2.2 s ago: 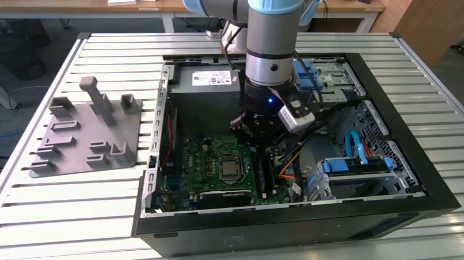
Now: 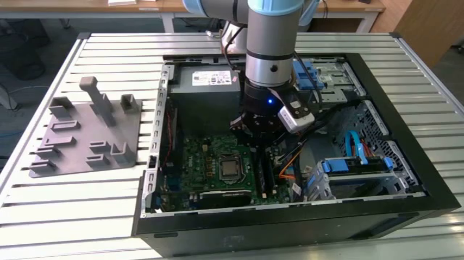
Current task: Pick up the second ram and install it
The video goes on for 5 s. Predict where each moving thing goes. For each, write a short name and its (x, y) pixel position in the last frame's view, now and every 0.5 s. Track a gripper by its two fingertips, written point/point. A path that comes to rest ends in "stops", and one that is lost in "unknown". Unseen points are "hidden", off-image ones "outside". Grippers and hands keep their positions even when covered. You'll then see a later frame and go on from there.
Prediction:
gripper: (264, 161)/(262, 161) (264, 161)/(262, 161) (264, 161)/(262, 161) (264, 161)/(262, 161) (264, 162)/(262, 162) (264, 162)/(262, 162) (265, 162)/(261, 162) (267, 159)/(261, 159) (268, 155)/(262, 155) (264, 150)/(263, 150) (261, 145)/(261, 145)

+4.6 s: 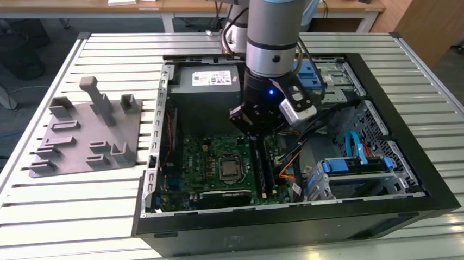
gripper: (263, 149)/(263, 149) (260, 144)/(260, 144) (260, 144)/(260, 144) (261, 152)/(261, 152) (263, 152)/(263, 152) (264, 146)/(264, 146) (265, 144)/(265, 144) (265, 144)/(265, 144) (265, 143)/(265, 143) (264, 142)/(264, 142) (264, 139)/(263, 139)

